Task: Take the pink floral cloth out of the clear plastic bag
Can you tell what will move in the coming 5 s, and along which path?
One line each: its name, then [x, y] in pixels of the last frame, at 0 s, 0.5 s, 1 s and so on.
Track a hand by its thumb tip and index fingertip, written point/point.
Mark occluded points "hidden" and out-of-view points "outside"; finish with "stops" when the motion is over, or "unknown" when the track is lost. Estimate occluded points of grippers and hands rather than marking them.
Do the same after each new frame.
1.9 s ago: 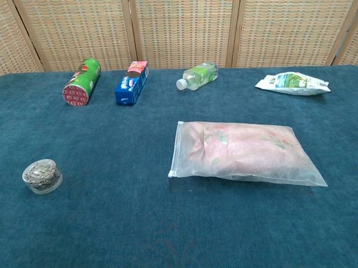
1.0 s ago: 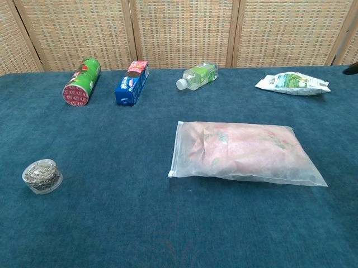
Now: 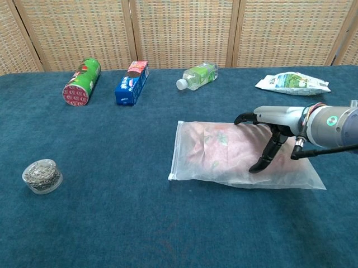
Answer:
clear plastic zip bag: [243, 155] [240, 155] [231, 149] [191, 125] [156, 111] [145, 109] [142, 105] [144, 109] [144, 112] [149, 129] [152, 135]
pink floral cloth: [245, 151] [242, 152] [234, 147] [195, 125] [162, 112] [151, 109] [150, 106] [153, 108] [153, 111] [155, 129] [156, 136]
left robot hand: outside outside outside [0, 70]/[10, 31] [35, 85]/[52, 48] [75, 96]/[101, 61] [96, 100]/[126, 73] [108, 103]/[129, 84] [115, 102]/[128, 91] [115, 107]/[128, 96] [118, 106]/[131, 95]
right robot hand: [249, 171]/[235, 123] [249, 166]/[240, 129] [243, 158]/[237, 127] [206, 136]/[200, 105] [173, 124]/[168, 92] [162, 121]/[158, 89] [158, 118]/[155, 85] [157, 118]/[154, 85] [157, 121]/[154, 87] [186, 132]/[163, 79] [234, 142]/[186, 84]

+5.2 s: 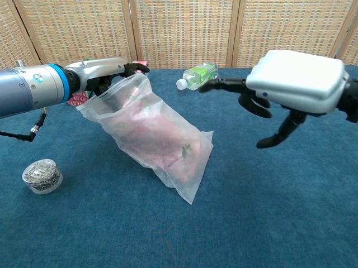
clear plastic zip bag: [153, 134] [155, 133] [154, 134] [154, 134] [154, 134] [154, 134] [154, 135] [154, 134] [151, 130] [155, 112] [196, 109]
pink floral cloth: [157, 135] [158, 134] [157, 135] [157, 135] [157, 135] [157, 135] [156, 135] [156, 135] [153, 130] [133, 104] [67, 86]
left robot hand: [120, 104]/[133, 93] [123, 102]/[135, 91] [123, 103]/[135, 92] [123, 103]/[135, 92] [122, 103]/[134, 92] [121, 104]/[134, 93] [120, 105]/[133, 94] [120, 105]/[133, 94] [115, 101]/[128, 89] [90, 81]/[105, 64] [37, 52]/[55, 31]
right robot hand: [257, 146]/[199, 90] [249, 200]/[194, 190] [223, 192]/[180, 186] [217, 193]/[174, 187] [205, 193]/[163, 187] [195, 192]/[158, 189] [184, 190]/[159, 190] [175, 190]/[161, 190] [177, 185]/[163, 185] [205, 161]/[189, 160] [265, 133]/[242, 126]

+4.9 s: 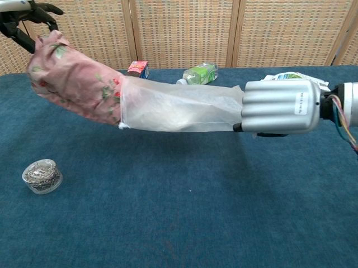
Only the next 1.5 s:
clear plastic zip bag: [189, 107] [225, 119] [230, 122] [229, 123]
pink floral cloth: [76, 83] [32, 99] [25, 118] [25, 126]
right robot hand: [257, 134]/[234, 128] [294, 128]/[272, 121] [336, 119]/[287, 87] outside

